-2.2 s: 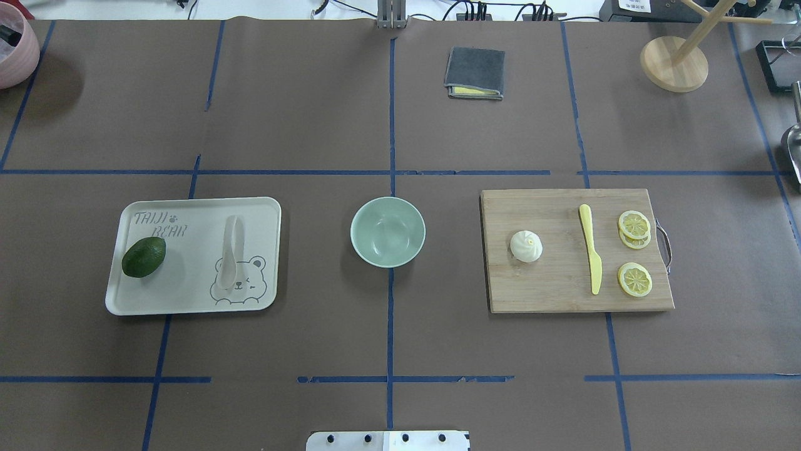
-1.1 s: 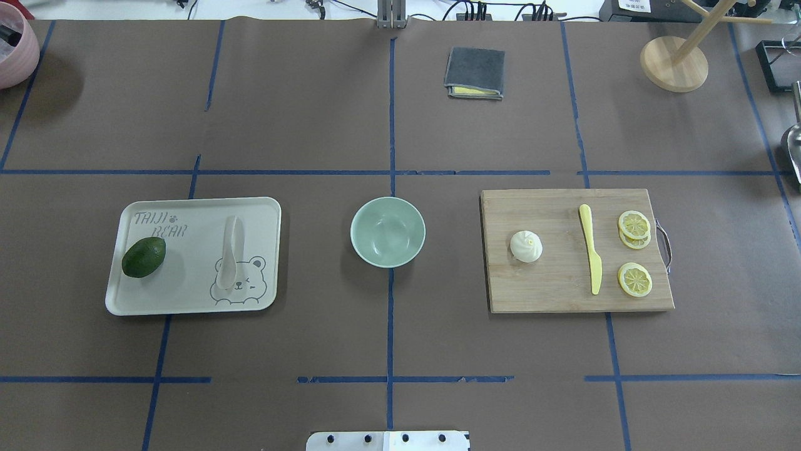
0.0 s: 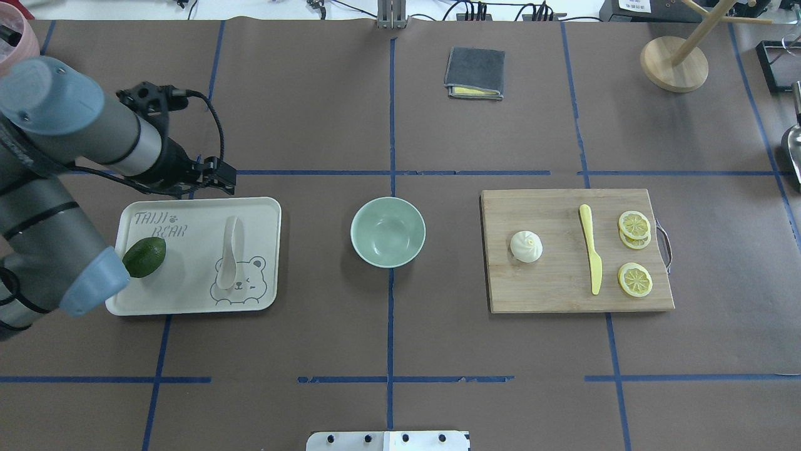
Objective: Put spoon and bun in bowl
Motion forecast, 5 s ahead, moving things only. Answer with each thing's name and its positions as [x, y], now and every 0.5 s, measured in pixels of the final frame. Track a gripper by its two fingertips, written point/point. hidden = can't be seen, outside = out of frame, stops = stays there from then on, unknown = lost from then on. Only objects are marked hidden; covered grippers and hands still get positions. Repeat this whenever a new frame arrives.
white soup spoon: [229, 256] [229, 256] [229, 256] [229, 256] [229, 256] [229, 256] [229, 256] [228, 256] [236, 243] [255, 224] [285, 212]
robot's left gripper: [180, 191]/[228, 188] [213, 216]/[256, 213] [215, 227]/[256, 225] [218, 234]/[257, 233] [216, 241]/[251, 240] [215, 244]/[247, 243] [220, 245]/[244, 244] [226, 248]/[235, 247] [227, 243]/[236, 243] [252, 207]/[262, 206] [284, 193]/[293, 191]
robot's right gripper: outside [755, 115]/outside [725, 119]/[775, 127] [708, 124]/[757, 132] [697, 126]/[747, 134] [685, 133]/[735, 140] [644, 155]/[696, 161] [589, 171]/[639, 179] [534, 205]/[584, 212] [517, 233]/[565, 236] [503, 239]/[549, 241]

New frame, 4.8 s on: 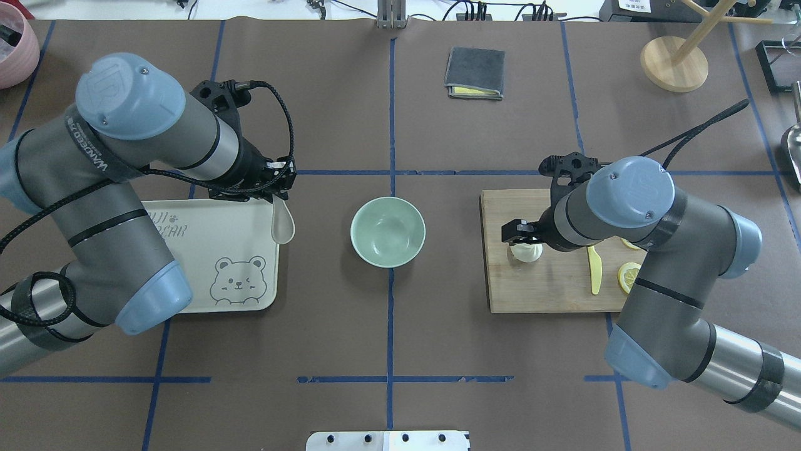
white soup spoon: [280, 214] [293, 210] [307, 208] [338, 214] [364, 222] [377, 228] stops
white round bun: [526, 246] [526, 246] [525, 245] [523, 243] [528, 227] [529, 220] [525, 219] [520, 217] [452, 216] [410, 225] [398, 227]
robot's left gripper: [278, 196]/[287, 193] [289, 191]/[298, 188] [299, 190]/[308, 187] [328, 199]/[336, 195] [356, 209]/[363, 205] [368, 213]/[375, 209] [360, 211]/[383, 198] [321, 193]/[364, 173] [248, 166]/[298, 156] [178, 124]/[233, 122] [79, 76]/[140, 84]
robot's right gripper: [510, 240]/[557, 242] [498, 237]/[541, 239] [511, 240]/[531, 240] [517, 236]/[523, 236] [522, 218]/[528, 218] [524, 211]/[529, 211] [522, 208]/[527, 209] [503, 203]/[508, 204] [448, 204]/[453, 205] [404, 214]/[409, 214] [379, 210]/[405, 212]

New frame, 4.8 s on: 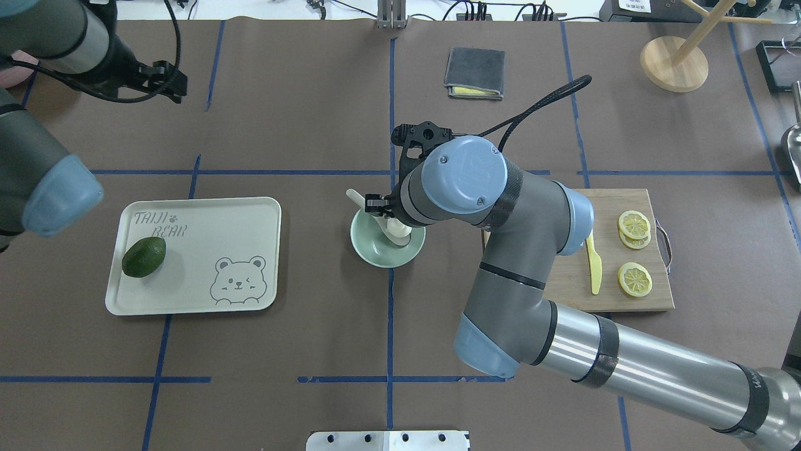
robot's left gripper: [120, 94]/[178, 98] [22, 56]/[86, 70] outside/[13, 66] outside outside outside outside stops
robot's right gripper: [391, 212]/[401, 213] [364, 205]/[412, 211] [360, 200]/[409, 207] [421, 184]/[471, 190] [552, 155]/[604, 150] [711, 145]/[758, 135] outside outside outside stops

